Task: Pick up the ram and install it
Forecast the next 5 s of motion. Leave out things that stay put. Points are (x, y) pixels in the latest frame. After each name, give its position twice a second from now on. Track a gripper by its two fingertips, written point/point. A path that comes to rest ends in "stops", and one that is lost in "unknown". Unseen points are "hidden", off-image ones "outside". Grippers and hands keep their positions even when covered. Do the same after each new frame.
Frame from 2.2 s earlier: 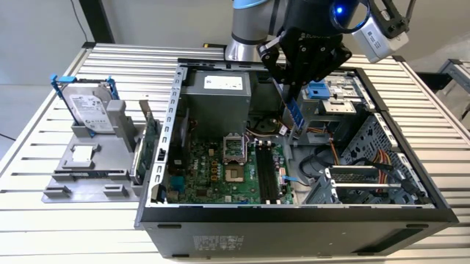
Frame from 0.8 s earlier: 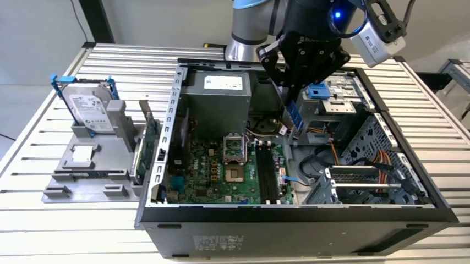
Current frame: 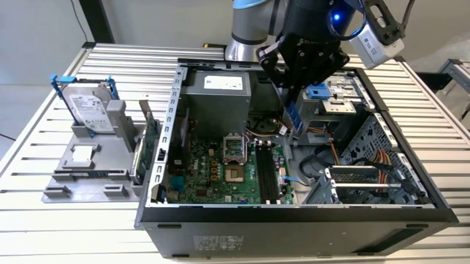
blue RAM stick: (286, 102) (285, 103) (285, 104) (285, 105) (285, 106) (285, 107) (285, 107) (285, 108) stops
robot gripper: (286, 101)/(292, 100) (285, 102)/(291, 101) (285, 103)/(291, 102) (285, 104)/(291, 103) (284, 105)/(291, 104) (284, 106)/(290, 104) (284, 107)/(290, 105) (283, 108)/(290, 106) stops

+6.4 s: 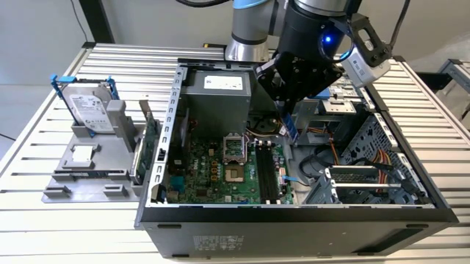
blue RAM stick: (283, 114) (283, 115) (283, 117) (283, 118) (283, 119) (283, 120) (282, 121) (282, 122) stops
robot gripper: (282, 114)/(289, 112) (282, 115)/(288, 113) (282, 115)/(288, 114) (281, 116)/(287, 115) (281, 117)/(287, 116) (281, 118)/(287, 117) (281, 120)/(287, 118) (280, 121)/(286, 119) stops

